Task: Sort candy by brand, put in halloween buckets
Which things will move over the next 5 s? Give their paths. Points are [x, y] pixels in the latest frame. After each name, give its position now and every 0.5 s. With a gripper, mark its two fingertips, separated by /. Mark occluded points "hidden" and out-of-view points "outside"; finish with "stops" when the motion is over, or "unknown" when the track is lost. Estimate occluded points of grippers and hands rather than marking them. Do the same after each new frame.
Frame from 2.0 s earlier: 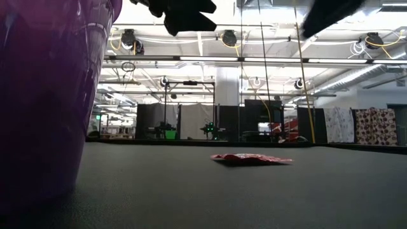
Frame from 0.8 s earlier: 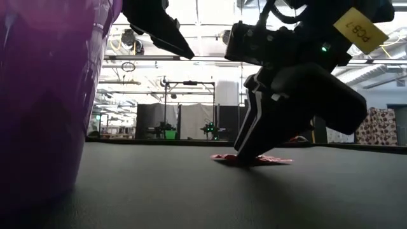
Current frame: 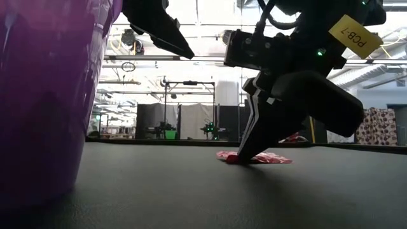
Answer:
red candy packet: [252, 158] [251, 158] [249, 157] [247, 157] [245, 156] [248, 153] [251, 95] [252, 10] [262, 1] [259, 1] [257, 1]
left gripper: [193, 55]/[191, 58] [196, 88]/[194, 90] [189, 104]/[190, 105] [175, 109]/[180, 110] [161, 114]/[171, 115] [158, 114]/[169, 116] [176, 98]/[179, 97] [203, 7]/[193, 22] [203, 0]/[203, 5] outside outside
right gripper: [240, 162]/[238, 156] [248, 139]/[244, 134] [255, 136]/[250, 132] [261, 148]/[255, 142] [268, 159]/[260, 152] [267, 158]/[262, 153] [269, 94]/[267, 92] [267, 15]/[266, 12] outside outside outside

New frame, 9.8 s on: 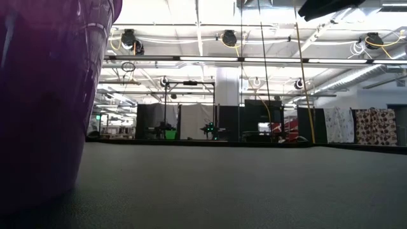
left gripper: outside outside outside outside outside outside outside outside [180, 13]/[179, 18] [161, 31]/[160, 35] [141, 49]/[141, 53]
right gripper: [306, 20]/[299, 13] [307, 21]/[301, 14] [308, 22]/[302, 15] [308, 22]/[301, 15] [308, 22]/[301, 15] [306, 21]/[300, 14] [296, 24]/[292, 16] [276, 32]/[274, 27] [267, 46]/[267, 43] [278, 69]/[277, 66] [288, 92]/[287, 89]

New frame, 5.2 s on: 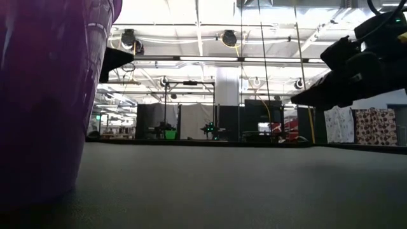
left gripper: [134, 56]/[133, 60] [125, 54]/[125, 58] [117, 52]/[116, 55] outside outside outside outside outside outside outside outside
right gripper: [292, 102]/[291, 98] [298, 93]/[297, 89] [305, 83]/[303, 80] [317, 72]/[316, 68] [329, 57]/[328, 53] [331, 52]/[330, 48] [333, 47]/[333, 43] [328, 55]/[327, 52] stops

